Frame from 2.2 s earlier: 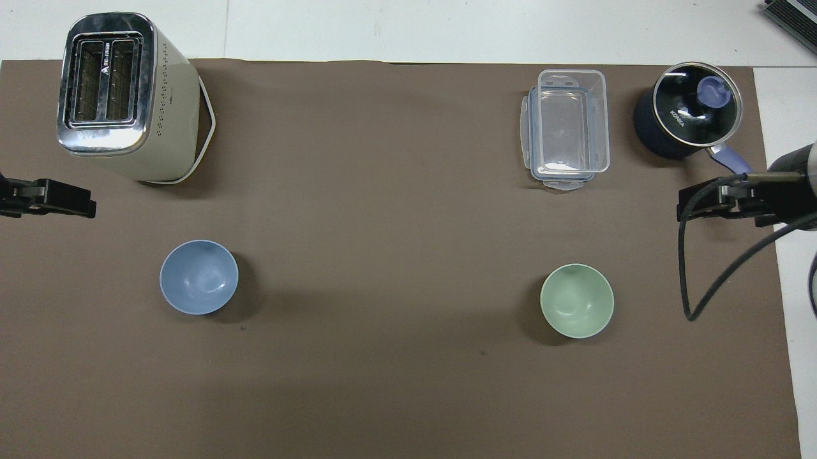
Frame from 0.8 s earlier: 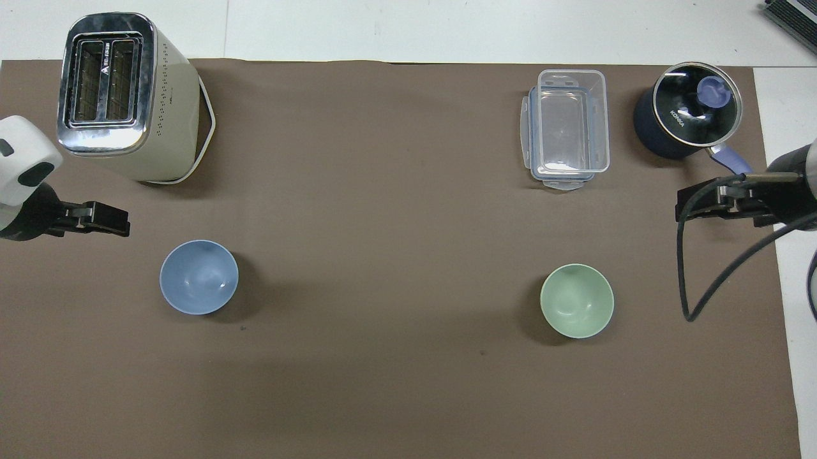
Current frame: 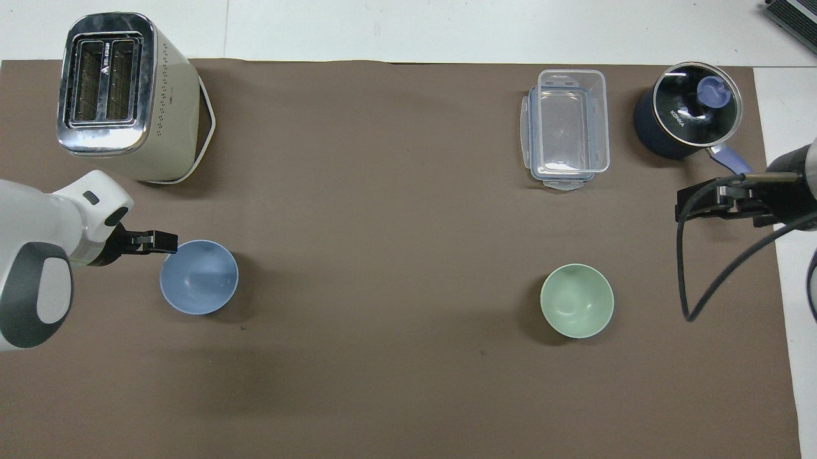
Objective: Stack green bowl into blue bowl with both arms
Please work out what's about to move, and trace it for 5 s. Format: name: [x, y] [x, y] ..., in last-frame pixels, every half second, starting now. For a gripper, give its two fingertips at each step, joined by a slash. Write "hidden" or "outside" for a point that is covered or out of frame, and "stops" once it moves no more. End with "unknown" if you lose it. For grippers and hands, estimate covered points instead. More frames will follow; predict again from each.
blue bowl: [199, 277] [199, 277] [201, 264] [189, 249] [220, 247] [288, 257] [344, 280] [388, 306] stops
robot's left gripper: [166, 243]/[115, 247] [184, 254]/[136, 259] [172, 258]/[161, 260] [153, 248]/[150, 248] [171, 243]/[168, 244] [248, 252]/[245, 253] [329, 279]/[326, 279] [361, 289]/[345, 290] [343, 256]/[295, 259] [245, 217]/[191, 218] [145, 202]/[86, 202]
robot's right gripper: [756, 217]/[681, 213] [756, 217]/[680, 213] [755, 218]/[680, 213] [755, 218]/[680, 213] [755, 218]/[680, 214] [756, 218]/[681, 214] [756, 218]/[681, 214] [756, 218]/[681, 213] [756, 218]/[681, 213] [747, 228]/[674, 224] [694, 262]/[633, 258]

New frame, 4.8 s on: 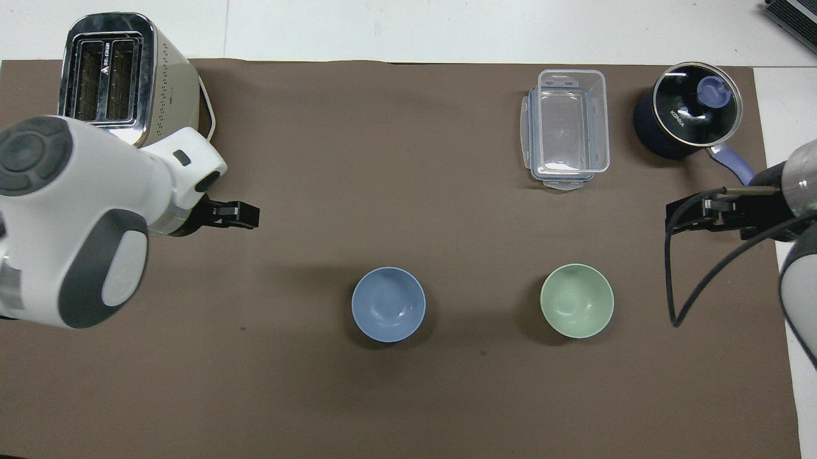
green bowl: [577, 301] [577, 301] [577, 301] [577, 301] [577, 301] [577, 301] [538, 297] [485, 302] [433, 307] [398, 311] [388, 310]
robot's left gripper: [195, 207]/[138, 207] [107, 198]/[44, 199] [45, 193]/outside [46, 194]/outside [53, 196]/outside stops
robot's right gripper: [719, 241]/[652, 237] [672, 275]/[616, 272] [642, 293]/[593, 290] [633, 300]/[586, 297] [627, 302]/[587, 299] [610, 299]/[600, 298] [579, 295]/[577, 295] [496, 307]/[494, 307] [444, 314]/[442, 314] [434, 311]/[432, 311] [426, 310]/[424, 310]

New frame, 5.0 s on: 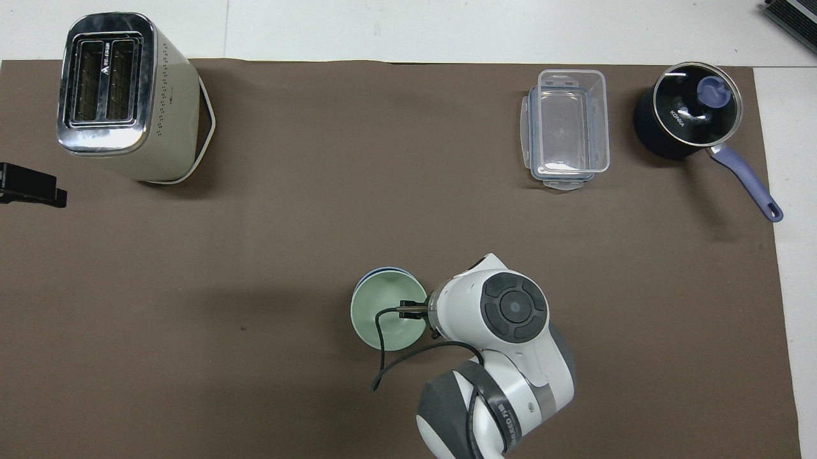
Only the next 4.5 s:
robot's right gripper: [426, 310]/[424, 310] [428, 310]/[420, 310] [437, 305]/[409, 303] [530, 260]/[480, 250] [657, 230]/[599, 216] [775, 215]/[701, 200] [780, 204]/[703, 192] [770, 214]/[693, 202] [763, 234]/[687, 223] [762, 235]/[686, 225]

